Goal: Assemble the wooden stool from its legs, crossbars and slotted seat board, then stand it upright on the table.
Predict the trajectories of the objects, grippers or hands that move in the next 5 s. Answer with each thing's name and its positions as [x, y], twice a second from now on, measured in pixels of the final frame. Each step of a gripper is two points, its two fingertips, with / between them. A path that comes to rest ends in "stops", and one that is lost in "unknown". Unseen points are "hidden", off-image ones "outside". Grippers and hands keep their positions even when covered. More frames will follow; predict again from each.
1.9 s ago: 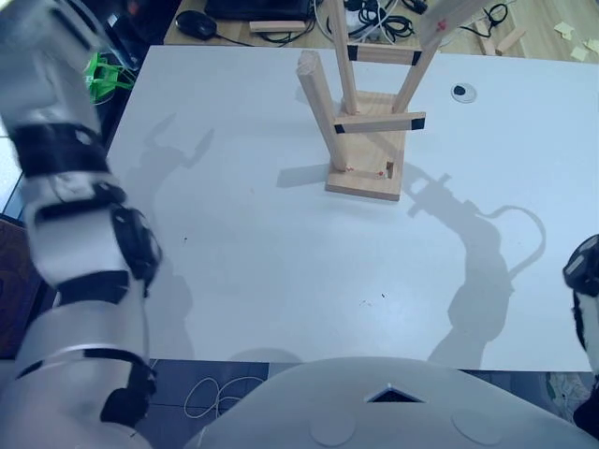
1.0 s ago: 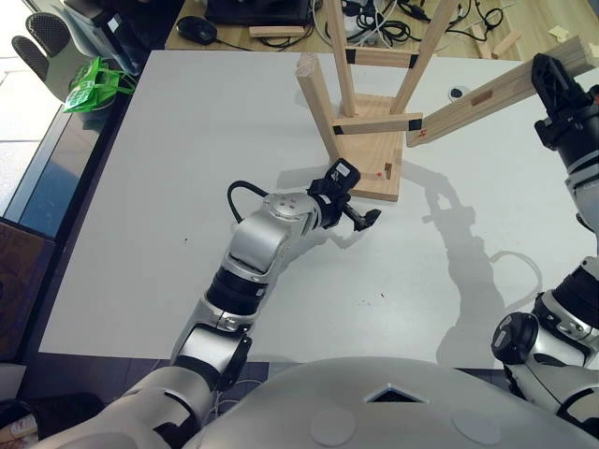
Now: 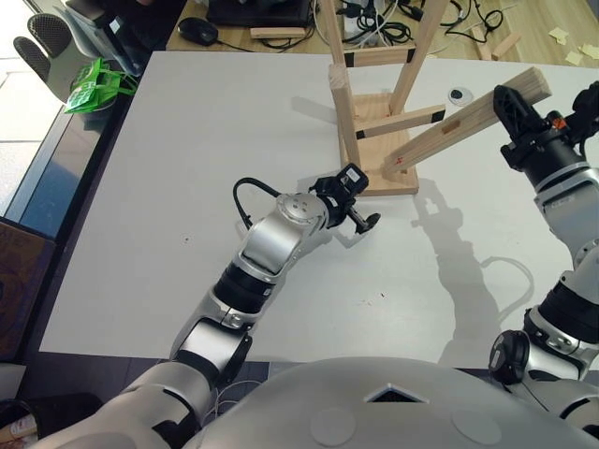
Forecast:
wooden stool frame: [380, 109] [379, 109] [374, 109] [384, 111] [397, 110] [391, 108] [382, 116] stops
slotted wooden leg: [467, 123] [495, 118] [480, 119] [480, 113] [482, 103] [478, 101] [472, 105] stops
left gripper: [338, 182]/[379, 215] [332, 174]/[375, 207] [330, 166]/[374, 198] [332, 166]/[376, 197] [335, 164]/[379, 195] [351, 146]/[398, 179] [390, 105]/[442, 141] [400, 116]/[432, 142] [403, 120]/[429, 142] stops
right gripper: [497, 88]/[513, 85] [527, 84]/[541, 80] [506, 86]/[519, 80] [498, 82]/[510, 75] [490, 71]/[502, 64] [486, 67]/[497, 61] [475, 72]/[486, 65] [476, 71]/[487, 64] [477, 72]/[489, 65] stops

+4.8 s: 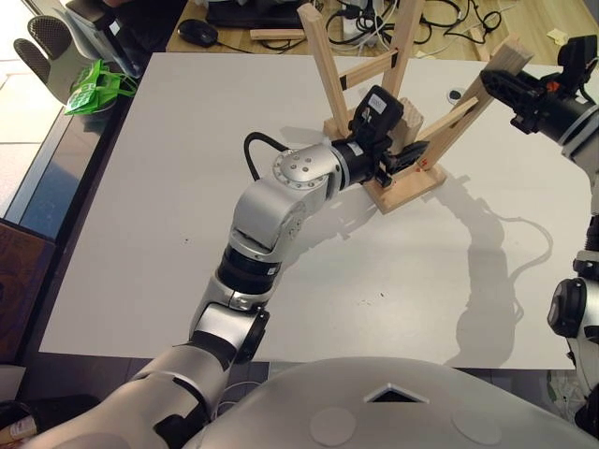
right gripper: [480, 74]/[491, 68] [478, 75]/[490, 69] [476, 74]/[488, 69] [474, 77]/[495, 73] [470, 89]/[504, 80] [463, 97]/[495, 82] [464, 93]/[490, 83] [464, 88]/[490, 80] [469, 90]/[496, 84] [478, 97]/[504, 90] [481, 84]/[509, 76]

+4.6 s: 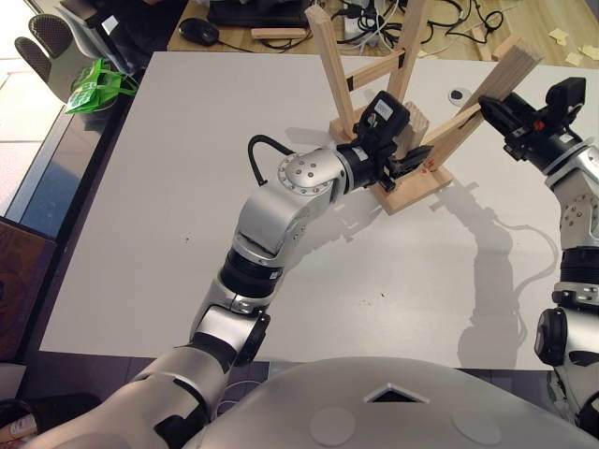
wooden stool frame: [390, 117] [389, 116] [388, 116] [387, 115] [385, 119] [384, 111] [379, 106] [377, 108] stops
slotted wooden leg: [483, 107] [482, 105] [480, 103] [479, 101] [474, 109] [476, 101] [468, 99] [462, 109] [457, 117] [460, 118] [464, 117]
left gripper: [408, 124]/[433, 147] [407, 124]/[432, 146] [406, 123]/[431, 146] [404, 123]/[430, 145] [402, 125]/[427, 148] [396, 125]/[422, 146] [373, 74]/[428, 104] [339, 30]/[396, 50] [306, 3]/[364, 14] [289, 5]/[347, 14] [293, 5]/[350, 15]
right gripper: [479, 99]/[505, 92] [482, 80]/[509, 72] [485, 61]/[514, 52] [488, 42]/[518, 33] [458, 104]/[501, 90] [452, 92]/[504, 87] [504, 0]/[548, 0] [445, 0]/[467, 0] [401, 45]/[408, 43] [383, 69]/[389, 66] outside

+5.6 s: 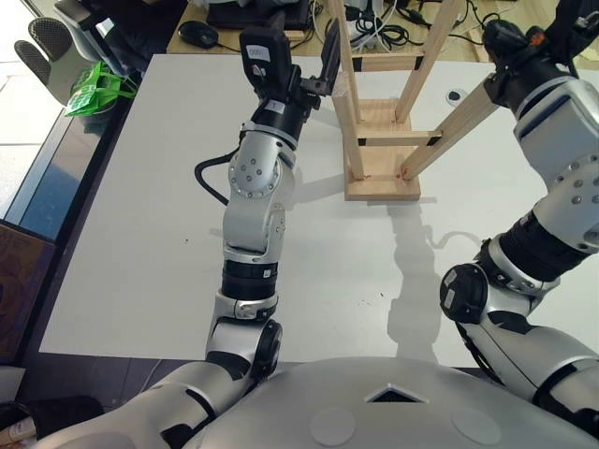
wooden stool frame: [382, 114] [383, 108] [378, 107] [370, 108] [366, 109] [366, 109] [367, 109] [371, 109] [371, 109] [373, 109] [377, 111]
slotted wooden leg: [462, 121] [468, 112] [462, 106] [454, 101] [449, 97] [449, 97] [451, 96] [457, 94] [458, 93] [461, 92] [464, 89]
left gripper: [280, 12]/[336, 20] [285, 2]/[348, 3] [266, 11]/[325, 9] [241, 24]/[295, 20] [230, 35]/[280, 31] [235, 40]/[285, 37] [287, 34]/[338, 42] [415, 22]/[471, 58] [461, 0]/[525, 35] outside outside
right gripper: [487, 24]/[494, 22] outside outside outside [446, 17]/[452, 16] [445, 37]/[451, 36] [461, 27]/[467, 26] [505, 0]/[513, 0] [515, 0]/[522, 0] [331, 18]/[338, 17] [301, 93]/[307, 89]

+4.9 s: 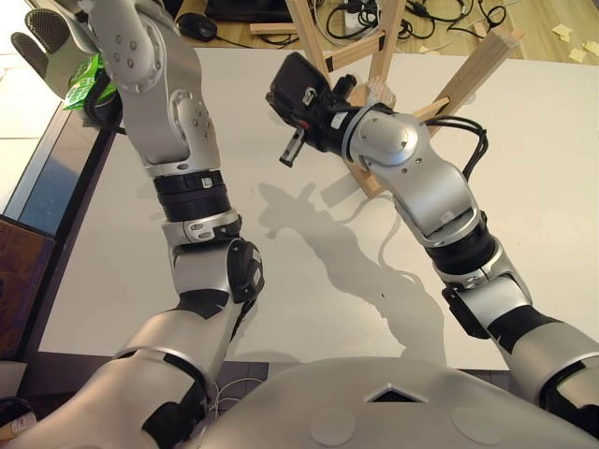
wooden stool frame: [373, 109] [394, 116] [411, 122] [421, 124] [423, 124] [424, 124] [426, 123] [431, 123] stops
slotted wooden leg: [461, 92] [473, 78] [479, 71] stops
left gripper: outside [159, 0]/[215, 0] [174, 18]/[224, 7] [192, 21]/[243, 12] [242, 79]/[277, 76] [301, 153]/[314, 154] [330, 185]/[336, 188] [341, 190]/[346, 193] stops
right gripper: [284, 88]/[289, 83] [372, 114]/[377, 111] [413, 124]/[419, 120] [428, 25]/[435, 24] [464, 59]/[470, 58] [508, 133]/[511, 130] [509, 174]/[512, 170] [483, 193]/[485, 189] [493, 199]/[495, 195] [493, 190]/[495, 186] [477, 186]/[478, 182]

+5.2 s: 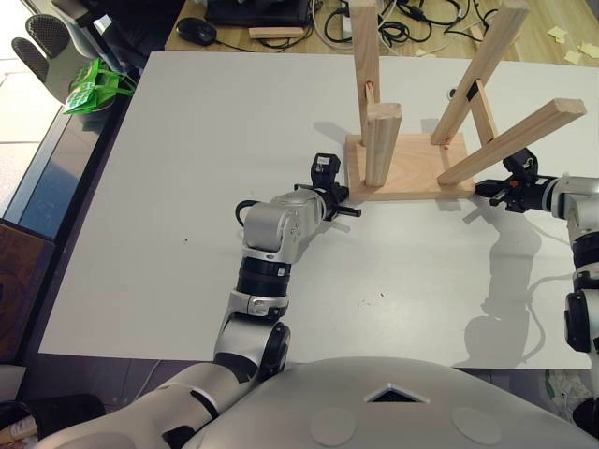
wooden stool frame: [431, 125] [432, 125] [426, 118] [420, 110] [418, 105] [415, 105] [413, 110] [411, 118] [412, 121] [416, 127] [418, 133]
slotted wooden leg: [480, 72] [480, 71] [475, 70] [469, 73] [462, 83] [457, 89] [449, 102] [440, 118] [440, 125] [442, 130] [445, 135]
left gripper: [343, 191]/[348, 194] [345, 192]/[350, 195] [338, 187]/[341, 190] [332, 179]/[334, 183] [330, 167]/[333, 171] [327, 161]/[330, 164] [324, 151]/[327, 155] [321, 141]/[324, 144] [321, 139]/[324, 143] [314, 151]/[317, 154] [307, 162]/[311, 166]
right gripper: [474, 190]/[475, 186] [475, 189]/[476, 185] [475, 191]/[477, 187] [478, 189]/[480, 185] [483, 181]/[485, 177] [482, 177]/[484, 174] [481, 172]/[483, 169] [480, 167]/[482, 163] [481, 169]/[483, 165] [484, 185]/[486, 181] [487, 201]/[489, 197]

